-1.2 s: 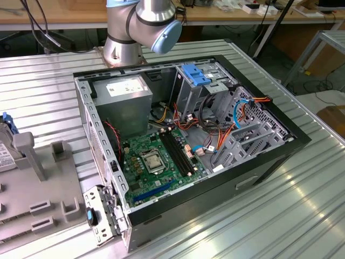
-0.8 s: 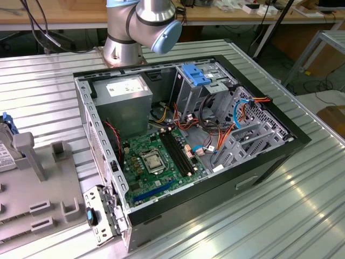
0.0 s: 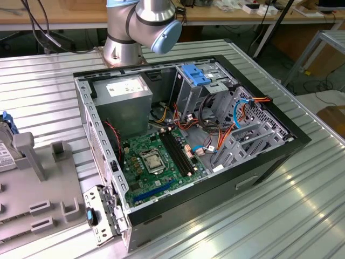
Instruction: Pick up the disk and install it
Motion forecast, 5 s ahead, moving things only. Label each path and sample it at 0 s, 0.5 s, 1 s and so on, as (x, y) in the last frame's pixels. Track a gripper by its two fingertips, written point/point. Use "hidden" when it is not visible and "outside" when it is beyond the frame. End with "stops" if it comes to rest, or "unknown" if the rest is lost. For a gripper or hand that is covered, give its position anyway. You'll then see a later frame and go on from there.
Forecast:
hard disk in blue caddy: (2, 147) (2, 147) (2, 147) (2, 147) (2, 147) (2, 146) (2, 144) (1, 140) (1, 134) (0, 127) (0, 121)

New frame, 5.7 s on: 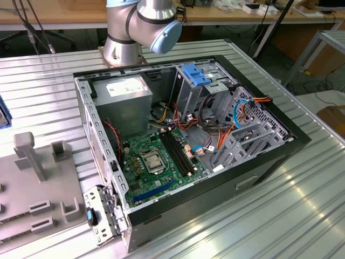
hard disk in blue caddy: (0, 111) (0, 103) hidden hidden hidden hidden hidden (1, 38) (5, 37) (13, 37) (24, 37)

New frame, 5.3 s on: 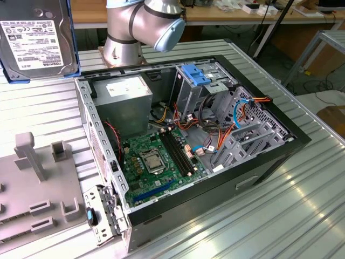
hard disk in blue caddy: (33, 37) (48, 36) (60, 36) (66, 38) (81, 39) (91, 40) (98, 42) (106, 43) (119, 44) (127, 45) (137, 46)
gripper: outside outside/(22, 4) outside/(37, 5) outside/(43, 8) (65, 2)/(68, 10) (70, 4)/(73, 12) (74, 7)/(78, 15) (86, 10)/(90, 17) (101, 11)/(105, 18) (111, 13)/(116, 20) (121, 15)/(127, 21)

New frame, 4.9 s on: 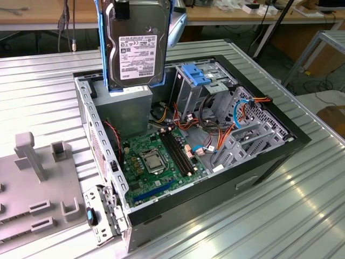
hard disk in blue caddy: (135, 46) (145, 45) (155, 44) (166, 43) (173, 44) (179, 48) (185, 51) (192, 57) stops
gripper: (118, 15)/(124, 21) (142, 16)/(148, 22) (153, 18)/(159, 24) (156, 15)/(163, 22) (160, 15)/(166, 23) (166, 19)/(173, 27) (172, 23)/(179, 31) (181, 29)/(189, 37) stops

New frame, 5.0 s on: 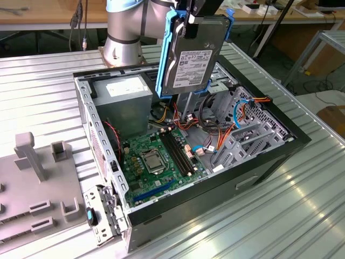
hard disk in blue caddy: (193, 57) (202, 62) (210, 66) (218, 70) (229, 74) (243, 80) (255, 81) (263, 86) (269, 93) (269, 97) (268, 102)
gripper: (182, 30)/(190, 38) (191, 35)/(199, 44) (200, 38)/(209, 47) (207, 42)/(216, 52) (220, 46)/(230, 55) (240, 53)/(251, 62) (255, 55)/(267, 65) (263, 55)/(275, 64) (271, 63)/(282, 72) (272, 79)/(283, 88) (271, 83)/(282, 92)

